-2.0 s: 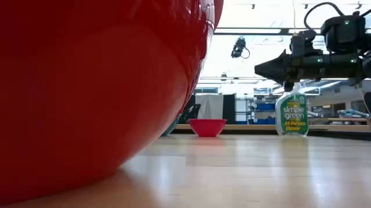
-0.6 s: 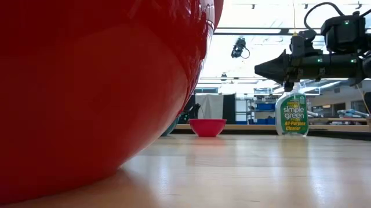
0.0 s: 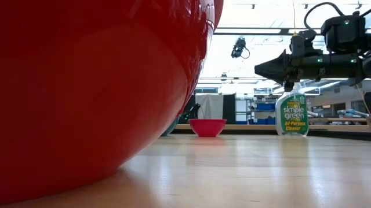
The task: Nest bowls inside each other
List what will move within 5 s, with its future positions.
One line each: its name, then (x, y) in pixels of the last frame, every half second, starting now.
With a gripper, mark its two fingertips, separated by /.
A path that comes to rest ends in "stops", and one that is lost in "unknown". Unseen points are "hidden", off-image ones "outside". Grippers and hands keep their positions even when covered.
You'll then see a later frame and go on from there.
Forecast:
black robot gripper: (255, 68)/(255, 72) (255, 68)/(255, 72) (255, 68)/(255, 72) (255, 68)/(255, 72) (255, 68)/(255, 72) (254, 63)/(254, 68) (252, 52)/(252, 58) (204, 44)/(206, 50) outside outside outside

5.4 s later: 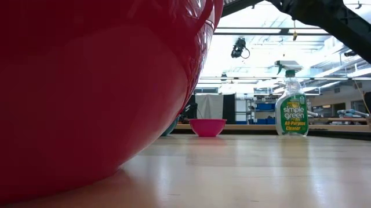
large red bowl: (93, 84) (103, 87) (112, 90) (118, 91) (118, 91) (118, 91) (117, 91) (114, 88) stops

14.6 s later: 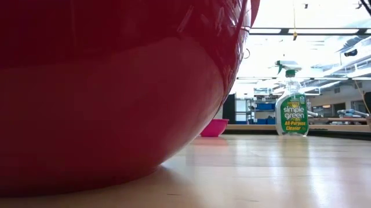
small pink bowl: (210, 127) (210, 127) (210, 127) (210, 127) (210, 127) (210, 127) (210, 127) (210, 127) (213, 126) (216, 112) hidden
black robot gripper: outside outside outside outside outside outside outside (213, 127)/(205, 123) (214, 129)/(209, 125) (216, 116)/(214, 114) outside

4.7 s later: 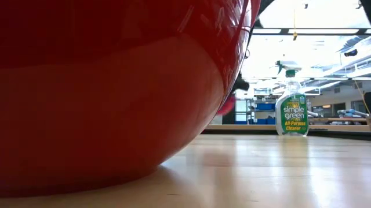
black robot gripper: (217, 107)/(215, 105) outside outside outside outside outside outside (250, 24)/(248, 32) (274, 20)/(272, 29) (299, 17)/(296, 26) (292, 27)/(290, 36)

